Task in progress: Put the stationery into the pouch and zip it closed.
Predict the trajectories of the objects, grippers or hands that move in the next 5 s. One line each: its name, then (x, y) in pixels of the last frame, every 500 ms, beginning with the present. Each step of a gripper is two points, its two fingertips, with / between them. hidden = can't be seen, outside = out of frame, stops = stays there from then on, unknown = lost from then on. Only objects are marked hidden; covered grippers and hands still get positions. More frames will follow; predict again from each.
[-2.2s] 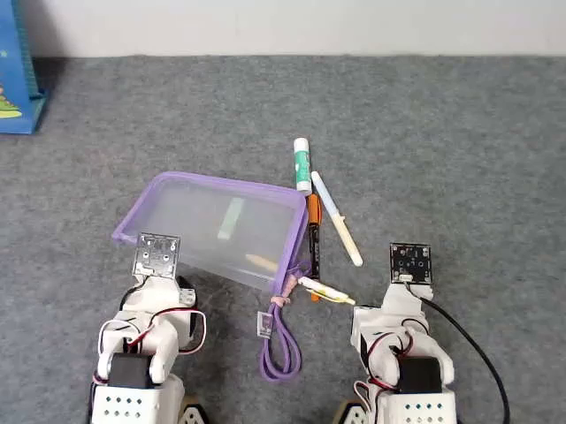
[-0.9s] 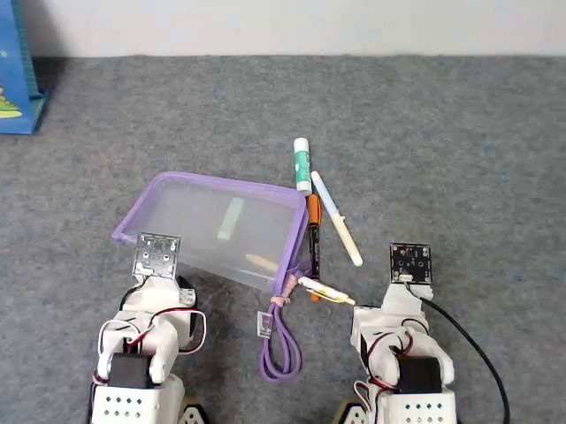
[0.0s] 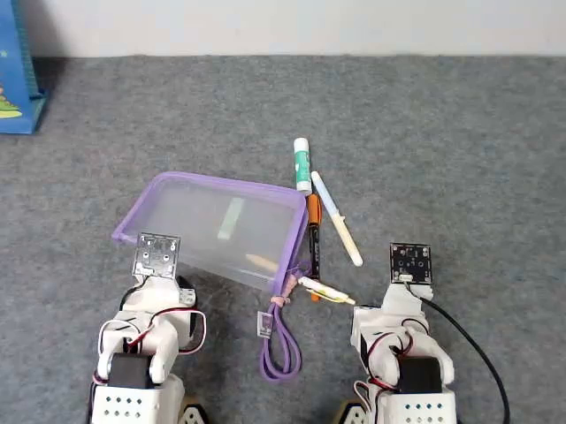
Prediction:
purple mesh zipper pouch: (217, 229) (217, 229) (217, 229) (217, 229) (217, 229) (212, 228) (189, 226) (175, 228) stops
right gripper: (371, 309)/(382, 309) (371, 309)/(382, 309) (370, 308)/(381, 308) (339, 290)/(349, 288) (311, 279)/(322, 274) (298, 275)/(312, 268) (262, 274)/(281, 265) (247, 287)/(271, 275) (244, 295)/(270, 283) (243, 296)/(270, 284) (244, 300)/(268, 289)

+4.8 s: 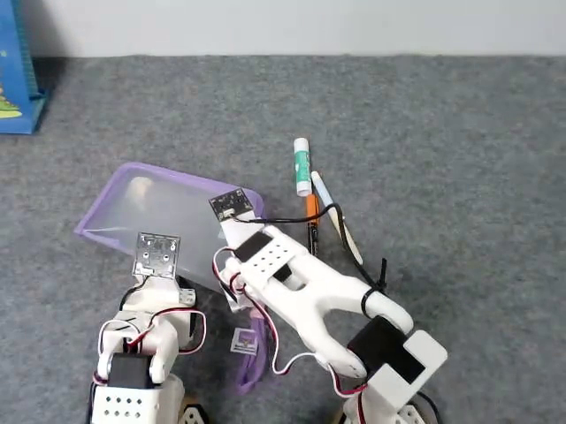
purple mesh zipper pouch: (174, 228) (174, 228) (173, 228) (172, 230) (186, 219) (175, 218) (188, 220) (191, 223) (195, 226) (196, 230) (196, 237)
left gripper: (166, 283)/(179, 279) (166, 283)/(179, 279) (166, 283)/(179, 279) (166, 283)/(179, 279) (166, 283)/(179, 279) (166, 283)/(179, 279) (172, 283)/(184, 281) (181, 276)/(207, 281) (190, 269)/(231, 282) (196, 264)/(246, 280) (196, 261)/(249, 274)
right gripper: (245, 298)/(270, 286) (243, 303)/(265, 293) (248, 307)/(260, 301) (251, 302)/(262, 297) (268, 290)/(279, 284) (250, 272)/(262, 267) (253, 271)/(267, 263) (251, 273)/(267, 262) (248, 274)/(267, 261) (249, 279)/(269, 265) (255, 291)/(273, 275)

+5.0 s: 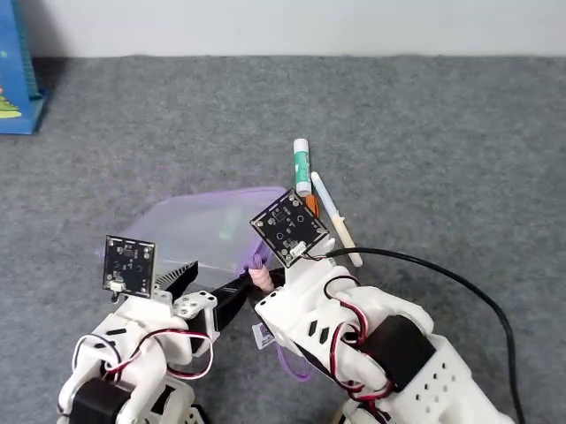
purple mesh zipper pouch: (196, 237) (179, 221) (258, 228) (258, 229) (262, 231) (269, 232) (227, 229) (186, 225) (161, 225) (162, 232) (162, 237)
left gripper: (196, 261)/(249, 274) (191, 262)/(207, 267) (181, 261)/(189, 264) (174, 259)/(182, 262) (174, 259)/(188, 264) (183, 262)/(214, 275) (148, 256)/(172, 266) (114, 249)/(130, 256) (94, 248)/(105, 253) (97, 255)/(107, 259) (97, 259)/(107, 262)
right gripper: (255, 291)/(273, 275) (256, 292)/(277, 276) (279, 287)/(298, 272) (315, 290)/(334, 276) (340, 293)/(360, 280) (334, 290)/(359, 277) (335, 266)/(362, 256) (336, 242)/(365, 234) (335, 224)/(363, 218) (332, 216)/(354, 210) (319, 209)/(337, 203)

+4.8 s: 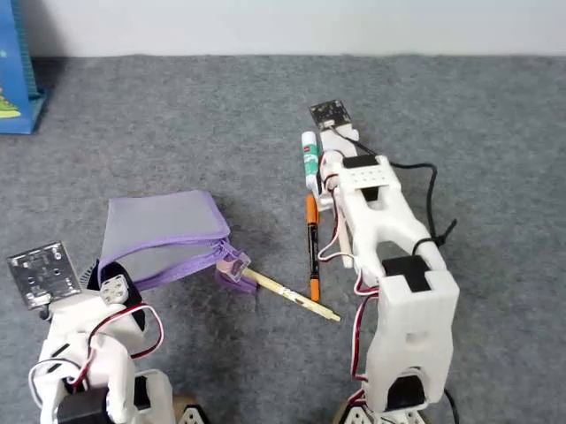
pale blue and cream pen: (340, 218) (316, 223) (292, 227) (243, 202) (201, 170) (174, 166) (158, 192) (161, 234) stops
left gripper: (98, 260)/(109, 263) (95, 257)/(105, 260) (91, 255)/(102, 256) (96, 247)/(106, 247) (98, 237)/(108, 237) stops
right gripper: (331, 210)/(348, 206) (300, 207)/(319, 199) (270, 204)/(290, 191) (220, 175)/(241, 161) (184, 147)/(207, 134) (160, 148)/(183, 135) (165, 158)/(189, 142) (218, 158)/(250, 136) (300, 221)/(332, 213) (301, 228)/(327, 221) (304, 223)/(317, 218)

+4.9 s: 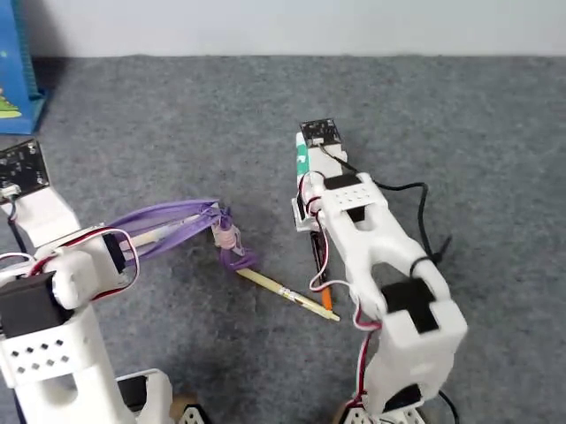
purple mesh zipper pouch: (159, 230) (159, 230) (159, 231) (159, 233) (159, 235) (159, 233) (132, 231) (132, 231) (135, 231) (154, 227) (162, 226)
orange and black marker: (318, 257) (310, 253) (263, 225) (190, 182) (164, 196) (146, 247) (126, 243) (125, 241) (128, 240) (145, 233) (152, 231)
yellow pen: (287, 293) (287, 293) hidden hidden hidden hidden (287, 293) hidden (281, 297) (282, 267) (252, 221)
left gripper: (99, 235)/(109, 234) (99, 235)/(109, 234) (99, 236)/(109, 235) (100, 237)/(110, 236) (100, 237)/(110, 236) (102, 237)/(111, 236) (69, 240)/(79, 238) (68, 240)/(78, 238) (73, 240)/(82, 238) (95, 238)/(105, 237) (104, 237)/(114, 236)
right gripper: (308, 227)/(320, 223) (288, 207)/(306, 198) (242, 180)/(265, 166) (180, 147)/(205, 128) (174, 155)/(199, 136) (210, 190)/(245, 163) (261, 253)/(291, 236) (252, 284)/(270, 269) (252, 274)/(263, 265) (253, 242)/(267, 231) (234, 199)/(250, 188)

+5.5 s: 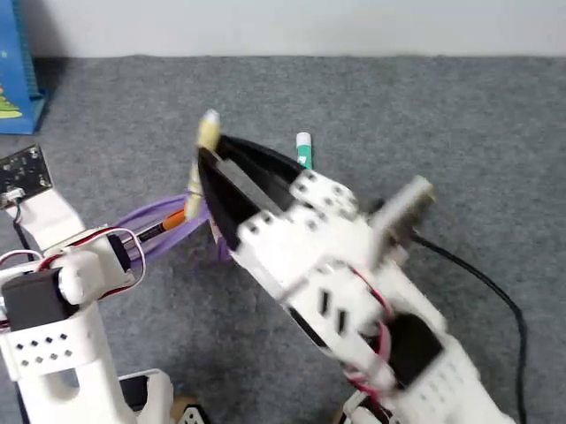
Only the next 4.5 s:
green and white glue stick: (303, 161) (303, 161) (303, 161) (303, 161) (303, 161) (305, 173) (297, 191) (268, 200) (214, 197) (162, 189)
yellow pen: (202, 165) (179, 203) (159, 234) stops
right gripper: (202, 150)/(220, 139) (217, 148)/(246, 132) (240, 148)/(277, 130) (286, 163)/(319, 155) (295, 180)/(320, 174) (300, 191)/(319, 186) (293, 210)/(311, 202) (268, 227)/(290, 211) (215, 229)/(238, 206) (162, 217)/(183, 193)

